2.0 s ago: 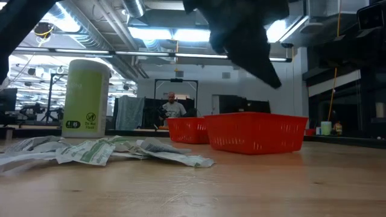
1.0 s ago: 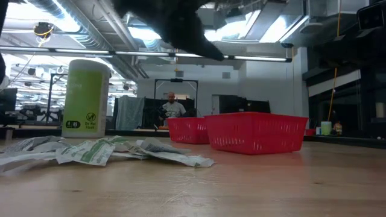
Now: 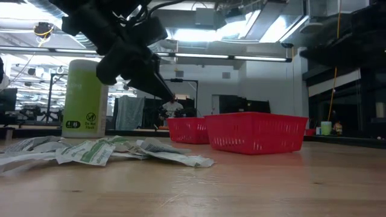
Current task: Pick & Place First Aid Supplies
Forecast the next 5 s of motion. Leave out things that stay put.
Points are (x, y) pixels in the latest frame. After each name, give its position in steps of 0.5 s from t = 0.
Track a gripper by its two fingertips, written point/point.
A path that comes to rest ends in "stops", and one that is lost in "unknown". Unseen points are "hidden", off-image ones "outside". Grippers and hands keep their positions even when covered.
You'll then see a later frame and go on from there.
robot's left gripper: (171, 98)/(171, 98) (173, 96)/(173, 97) (161, 91)/(161, 92) (152, 81)/(151, 81) (136, 91)/(135, 91) stops
robot's right gripper: (302, 66)/(300, 66) (307, 78)/(311, 75) (307, 79)/(310, 75) (303, 78)/(306, 77) (304, 83)/(301, 84) (302, 87)/(299, 89) (294, 88)/(292, 88) (300, 90)/(295, 92) (301, 94)/(296, 96) stops

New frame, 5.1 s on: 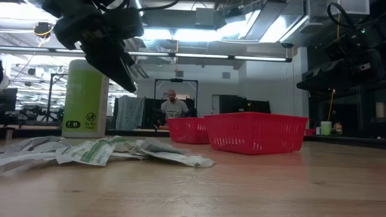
small white bandage packet: (104, 143) (104, 143) (104, 143) (104, 143) (104, 143) (102, 143) (111, 139) (141, 114) (170, 81) (189, 89) (205, 124)
green-printed bandage packet: (122, 145) (122, 145) (122, 145) (122, 145) (122, 145) (122, 145) (126, 142) (139, 141) (147, 143) stops
robot's left gripper: (132, 90)/(131, 90) (121, 84)/(119, 83) (86, 101)/(85, 101) (57, 122)/(56, 123) (49, 141)/(46, 144) (68, 152)/(66, 152) (103, 142)/(103, 142) (143, 114)/(143, 114) (174, 82)/(174, 82) (184, 99)/(184, 100) (203, 130)/(203, 130)

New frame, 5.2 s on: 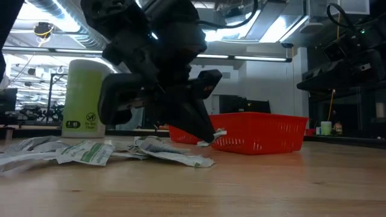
small white bandage packet: (212, 137) (209, 147) (208, 151) stops
robot's left gripper: (210, 138)/(210, 138) (210, 140)/(201, 144) (203, 117)/(192, 118) (193, 127)/(187, 126) (191, 119)/(186, 119) (190, 119)/(184, 119) (193, 116)/(187, 115) (205, 119)/(197, 119) (206, 123)/(197, 123) (209, 149)/(202, 152) (204, 157)/(202, 158)

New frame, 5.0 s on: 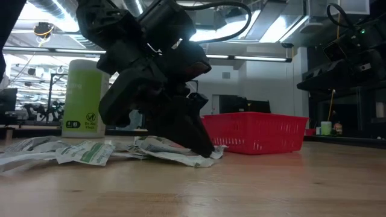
small white bandage packet: (210, 152) (201, 139) (168, 88) (113, 61) hidden hidden hidden hidden hidden hidden hidden
robot's left gripper: (204, 157)/(202, 158) (201, 136)/(201, 136) (162, 83)/(161, 83) (46, 41)/(45, 40) outside outside outside outside outside outside outside

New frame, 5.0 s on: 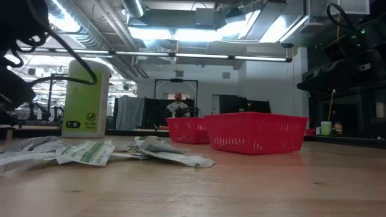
grey-printed bandage packet: (34, 145) (39, 145) (42, 146) (42, 146) (41, 148) (48, 140) (87, 100) hidden hidden hidden hidden
robot's left gripper: outside outside (32, 112)/(32, 112) (49, 109)/(48, 108) (54, 147)/(38, 145) (52, 148)/(51, 148) (100, 102)/(99, 102) (134, 34)/(134, 34) (105, 4)/(104, 3) outside outside

